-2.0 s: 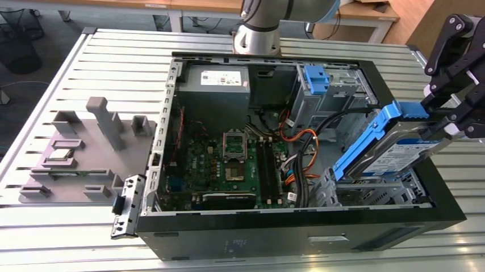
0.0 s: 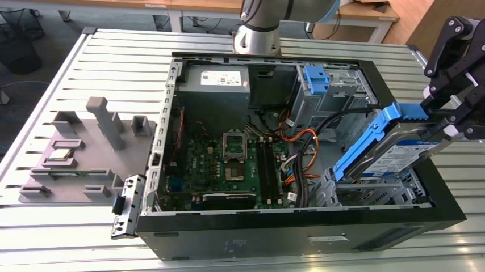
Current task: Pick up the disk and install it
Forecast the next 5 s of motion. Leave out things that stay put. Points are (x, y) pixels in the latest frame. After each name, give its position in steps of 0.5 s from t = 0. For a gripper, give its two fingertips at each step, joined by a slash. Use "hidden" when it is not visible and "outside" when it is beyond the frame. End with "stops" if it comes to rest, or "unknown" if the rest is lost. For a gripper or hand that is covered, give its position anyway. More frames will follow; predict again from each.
hard disk in blue caddy: (393, 146) (393, 146) (393, 147) (393, 147) (390, 149) (388, 151) (386, 153) (384, 155) (380, 158) (377, 162) (373, 165)
gripper: (419, 116)/(430, 135) (419, 117)/(430, 135) (418, 118)/(429, 136) (418, 118)/(428, 136) (418, 119)/(428, 137) (415, 121)/(425, 139) (413, 124)/(423, 142) (409, 128)/(419, 146) (406, 133)/(414, 150) (402, 137)/(410, 154) (398, 141)/(406, 158)

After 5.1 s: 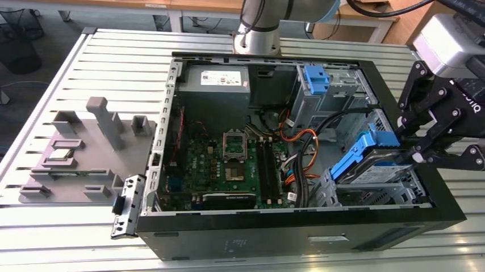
hard disk in blue caddy: (372, 165) (364, 172) (355, 180) (352, 188) stops
gripper: (398, 142)/(406, 159) (397, 142)/(405, 159) (396, 140)/(407, 162) (396, 140)/(407, 162) (393, 143)/(403, 165) (388, 147)/(398, 168) (384, 150)/(393, 171) (380, 153)/(389, 173) stops

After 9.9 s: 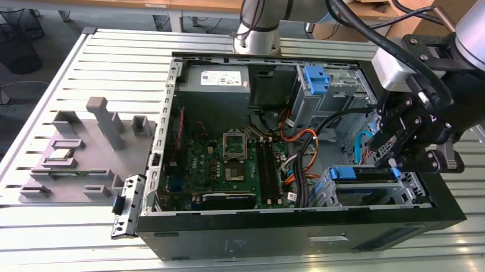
gripper: (377, 144)/(384, 164) (375, 139)/(382, 159) (373, 135)/(380, 154) (371, 133)/(378, 152) (370, 132)/(377, 150) (372, 131)/(378, 150) (374, 131)/(380, 149) (377, 131)/(383, 149) stops

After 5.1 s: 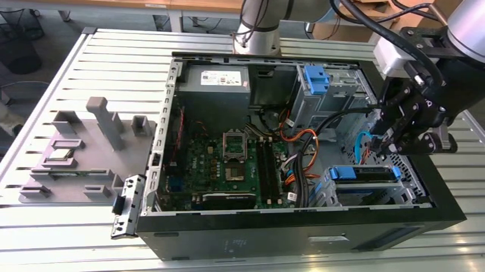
gripper: (379, 133)/(386, 151) (378, 136)/(385, 154) (378, 139)/(386, 157) (378, 139)/(386, 157) (378, 139)/(386, 157) (379, 140)/(385, 156) (381, 146)/(382, 150) stops

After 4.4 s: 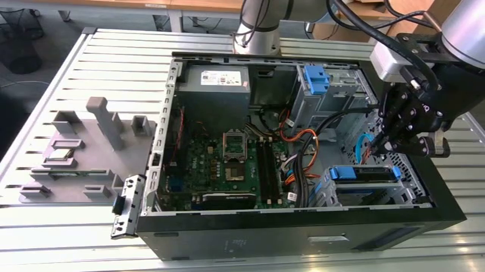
gripper: (380, 147)/(382, 150) (379, 148)/(380, 152) (379, 151)/(380, 154) (379, 153)/(381, 157) (381, 155)/(382, 159) (382, 157)/(383, 160) (382, 158)/(384, 162) (381, 160)/(383, 164) (378, 162)/(380, 165) stops

